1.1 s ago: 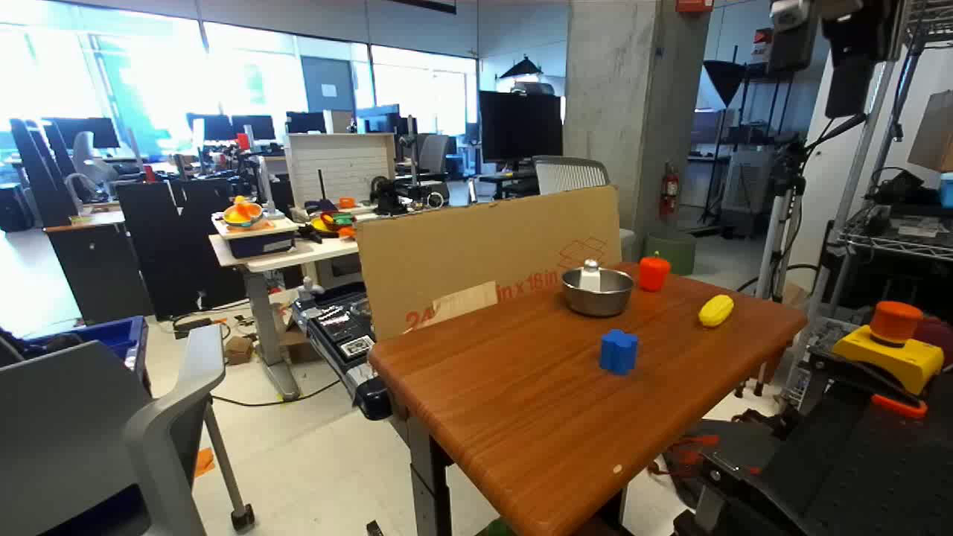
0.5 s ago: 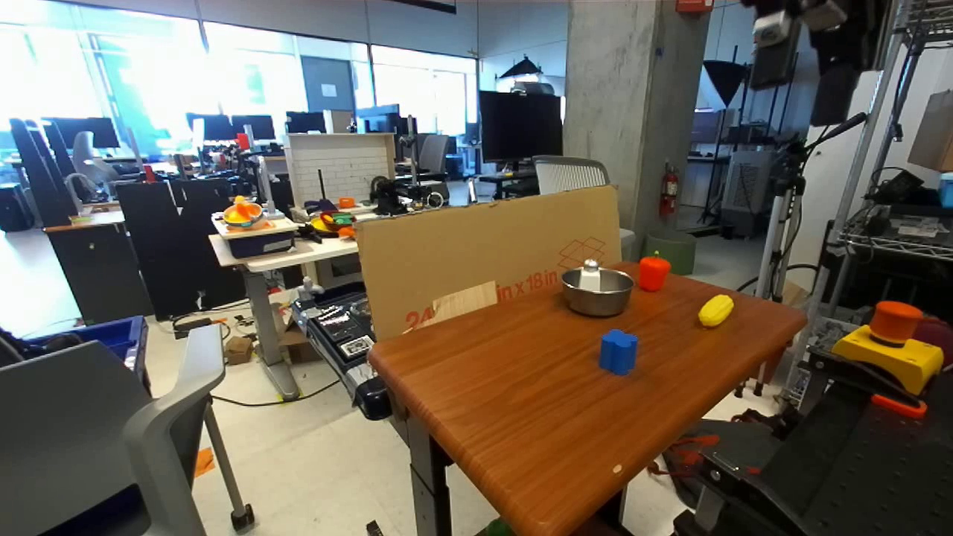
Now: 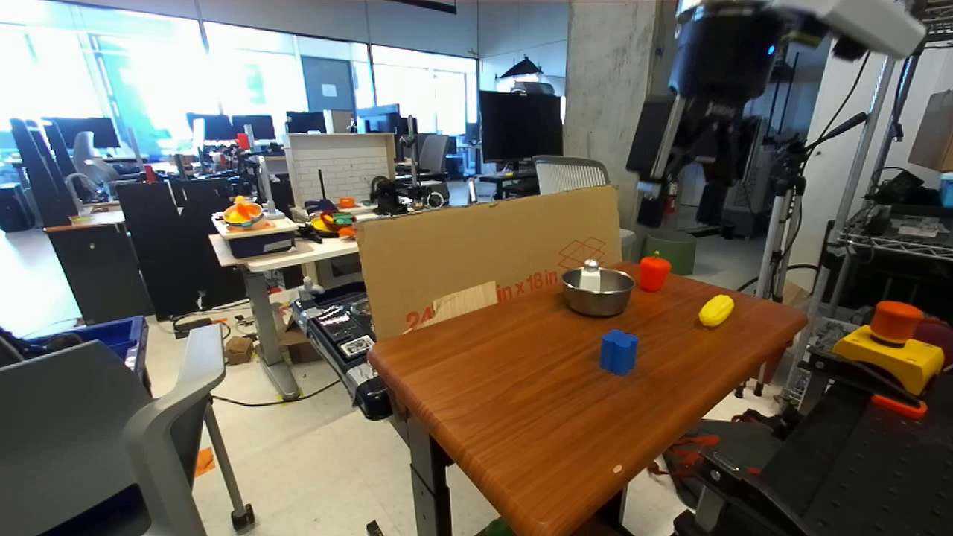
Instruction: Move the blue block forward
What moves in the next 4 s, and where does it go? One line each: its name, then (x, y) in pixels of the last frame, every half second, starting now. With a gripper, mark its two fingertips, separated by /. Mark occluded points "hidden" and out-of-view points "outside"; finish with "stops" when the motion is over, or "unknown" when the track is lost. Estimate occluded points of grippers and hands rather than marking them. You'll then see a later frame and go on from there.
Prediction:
blue block: (618, 353) (618, 353) (618, 353) (593, 338) (569, 323) (539, 312) (504, 320) (495, 328) (494, 326)
robot gripper: (649, 225)/(707, 225) (605, 307)/(658, 285) (587, 351)/(634, 322) (572, 339)/(611, 315) (557, 326)/(588, 308) (535, 316)/(559, 303) (498, 324)/(522, 308) (490, 331)/(514, 313) (490, 331)/(514, 313)

